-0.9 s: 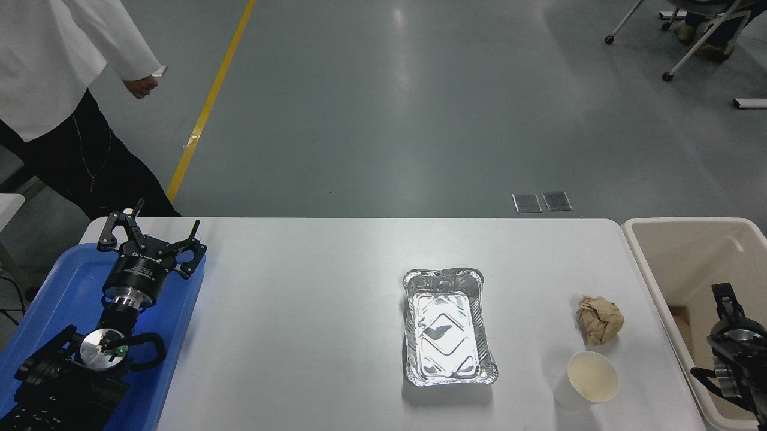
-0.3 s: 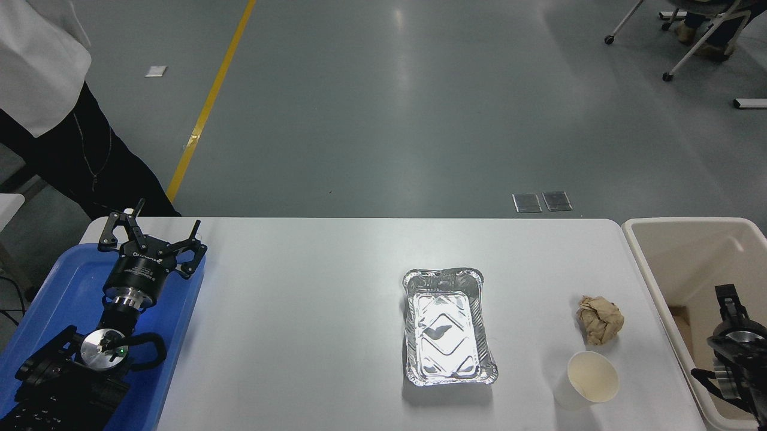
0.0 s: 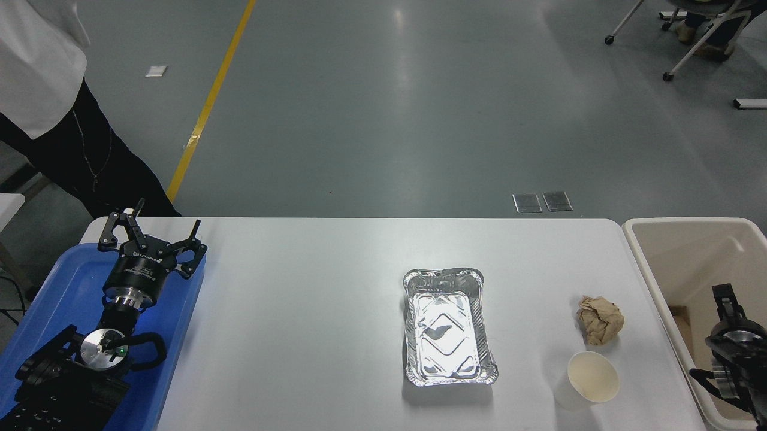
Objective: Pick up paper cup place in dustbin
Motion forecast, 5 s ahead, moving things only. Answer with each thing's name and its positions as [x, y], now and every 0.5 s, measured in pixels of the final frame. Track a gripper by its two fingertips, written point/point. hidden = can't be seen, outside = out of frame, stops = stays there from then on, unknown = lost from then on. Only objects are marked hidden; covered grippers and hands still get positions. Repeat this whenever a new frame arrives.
robot's right gripper: [725, 297]/[742, 344] [721, 287]/[737, 333] [668, 233]/[695, 274] [614, 220]/[668, 243] [598, 154]/[663, 174] [608, 151]/[679, 166] [636, 256]/[704, 276] [663, 359]/[726, 396] [643, 376]/[697, 421] [617, 384]/[667, 429] [613, 406]/[614, 407]

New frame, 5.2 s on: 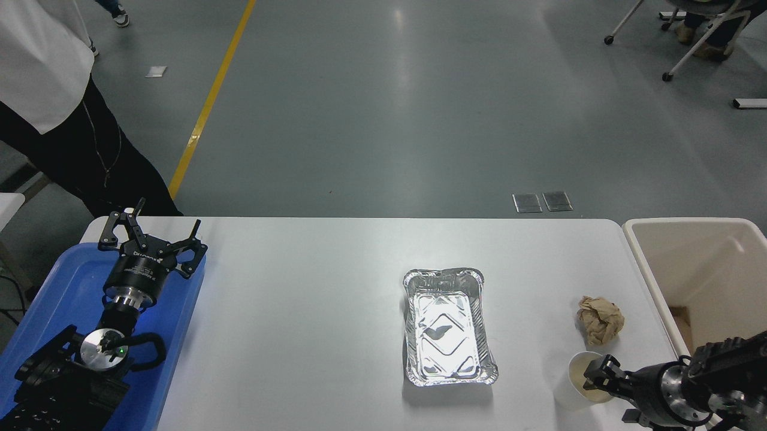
white paper cup: [584, 380] [586, 375] [607, 290] [619, 196] [633, 201] [698, 226] [739, 272] [732, 316] [717, 335] hidden hidden
robot's right gripper: [605, 405]/[605, 405] [599, 396]/[599, 396] [629, 306]/[629, 306] [628, 213]/[628, 213] [646, 224]/[646, 224] [709, 242]/[709, 242] outside [742, 330]/[742, 330] [727, 319]/[757, 364] [704, 269]/[741, 307] [568, 247]/[617, 262]

